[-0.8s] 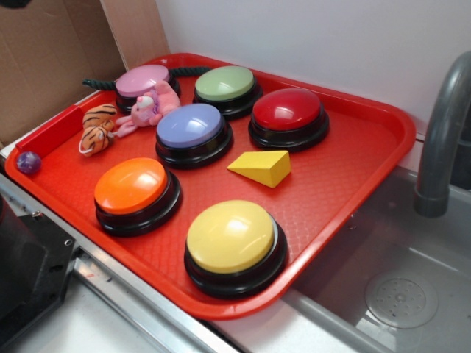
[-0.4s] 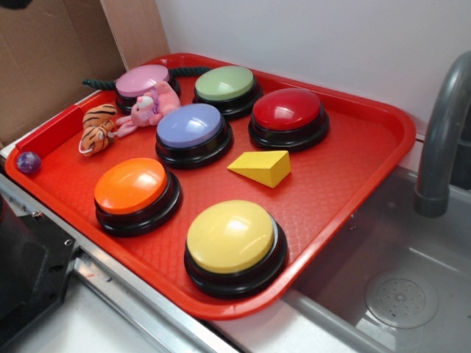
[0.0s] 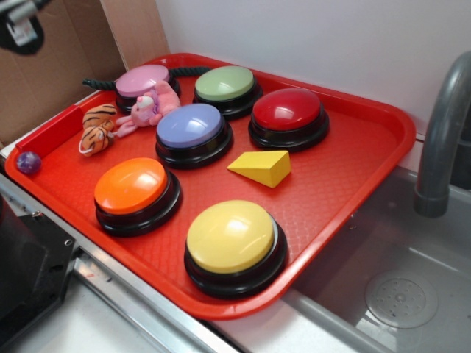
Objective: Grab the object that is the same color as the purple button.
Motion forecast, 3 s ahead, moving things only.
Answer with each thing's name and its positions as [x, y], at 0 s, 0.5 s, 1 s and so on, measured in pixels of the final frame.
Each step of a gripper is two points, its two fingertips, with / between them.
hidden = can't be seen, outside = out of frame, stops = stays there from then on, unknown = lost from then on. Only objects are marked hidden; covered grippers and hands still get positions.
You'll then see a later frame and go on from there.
robot's right gripper: [1, 33]/[34, 43] [10, 103]/[50, 120] outside/[42, 147] outside/[44, 157] [6, 156]/[51, 161] [17, 158]/[47, 161] [15, 133]/[47, 138]

